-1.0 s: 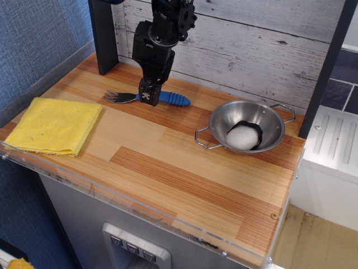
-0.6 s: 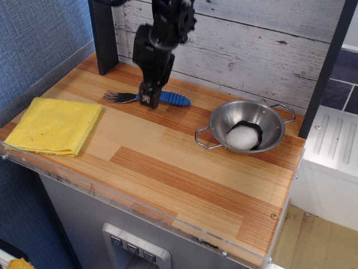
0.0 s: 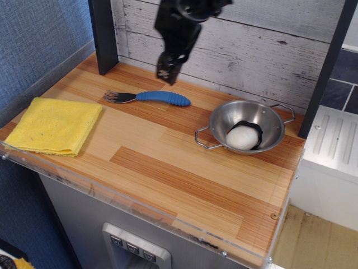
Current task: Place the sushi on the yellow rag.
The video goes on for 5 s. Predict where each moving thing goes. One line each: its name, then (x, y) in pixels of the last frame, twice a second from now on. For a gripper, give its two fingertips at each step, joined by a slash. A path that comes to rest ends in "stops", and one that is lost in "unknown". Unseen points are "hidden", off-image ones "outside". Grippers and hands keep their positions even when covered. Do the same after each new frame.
white and black sushi toy: (244, 136) (244, 136) (244, 136) (245, 136) (245, 134) (244, 130) (235, 124) (221, 97) (167, 81) (104, 91) (60, 107)
black robot gripper: (164, 82)/(177, 65) (212, 96)/(228, 77) (231, 127)/(248, 106) (230, 142)/(248, 121) (231, 143)/(247, 124) (231, 138)/(244, 122) (223, 129)/(237, 115) (208, 103)/(222, 88) (156, 88)/(168, 73) (94, 99)/(107, 83) (51, 116)/(64, 99)

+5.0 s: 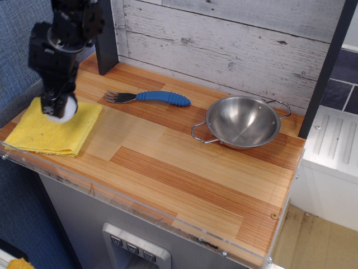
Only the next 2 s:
white and black sushi toy: (60, 107) (54, 120) (51, 122) stops
black robot gripper: (51, 116)/(64, 99) (45, 131)/(58, 113) (42, 136)/(58, 114) (51, 94)/(65, 75) (56, 69)/(70, 52)

